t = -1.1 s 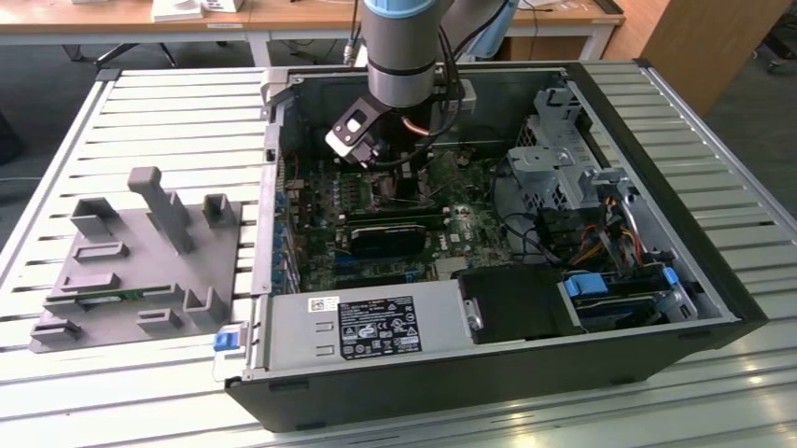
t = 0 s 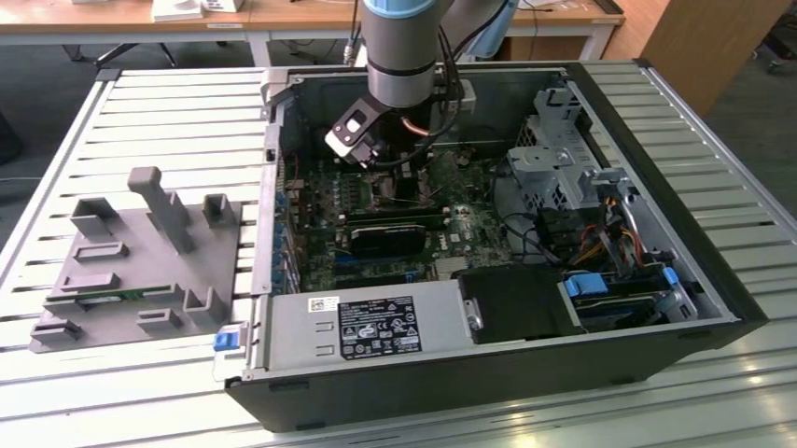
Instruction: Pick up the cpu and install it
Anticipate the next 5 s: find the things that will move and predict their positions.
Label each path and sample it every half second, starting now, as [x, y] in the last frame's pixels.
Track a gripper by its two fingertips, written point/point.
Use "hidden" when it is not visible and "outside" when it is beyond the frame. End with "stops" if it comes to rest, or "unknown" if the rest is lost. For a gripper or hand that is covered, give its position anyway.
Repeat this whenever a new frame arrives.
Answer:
gripper: [401, 211]/[397, 189] [402, 213]/[397, 187] [402, 211]/[397, 185] [402, 211]/[397, 185] [402, 210]/[397, 184] [401, 206]/[398, 186] [400, 200]/[398, 190] [400, 195]/[399, 193] [400, 192]/[400, 192] stops

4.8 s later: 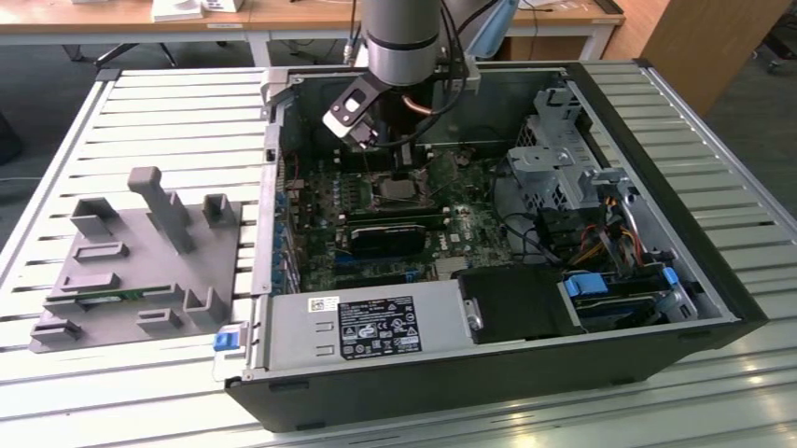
gripper: [400, 188]/[400, 188] [400, 186]/[400, 186] [400, 184]/[400, 184] [400, 182]/[400, 182] [400, 181]/[400, 180] [401, 176]/[401, 176] [401, 166]/[401, 165] [402, 162]/[402, 161] [403, 164]/[403, 164] [408, 164]/[408, 164] [417, 164]/[417, 163]

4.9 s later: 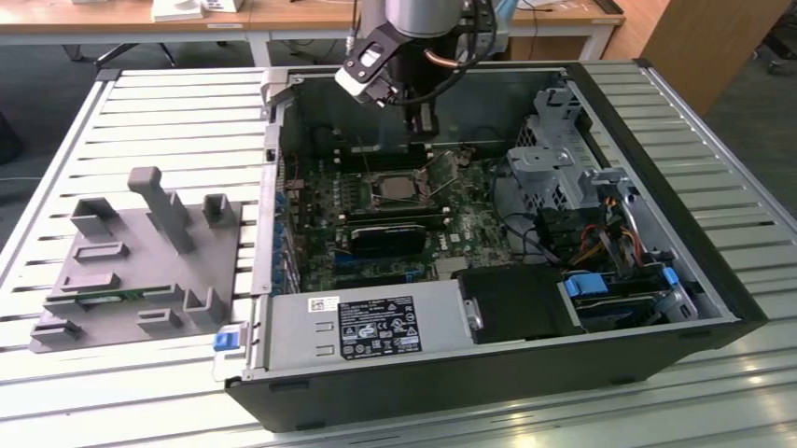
gripper: [416, 164]/[416, 163] [419, 164]/[419, 164] [420, 164]/[420, 164] [424, 164]/[424, 164] [429, 165]/[429, 165] [437, 165]/[437, 165] [440, 165]/[440, 165] [445, 166]/[445, 165] stops

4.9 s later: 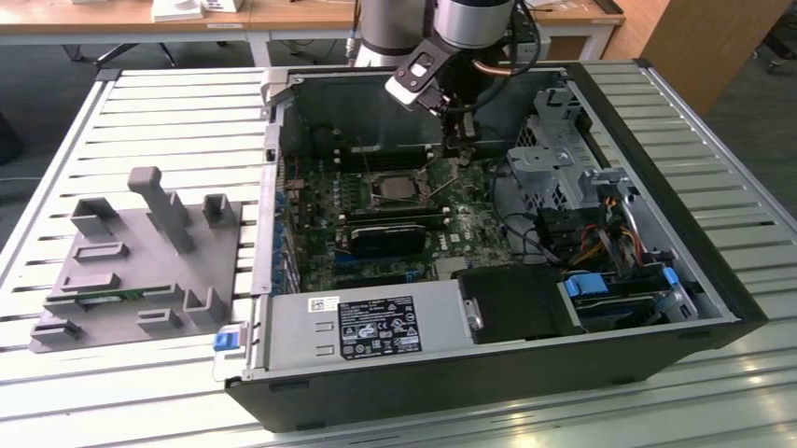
gripper: [448, 167]/[448, 166] [452, 167]/[452, 166] [456, 166]/[456, 166] [459, 166]/[459, 166] [463, 167]/[463, 166] [464, 168]/[464, 167] stops

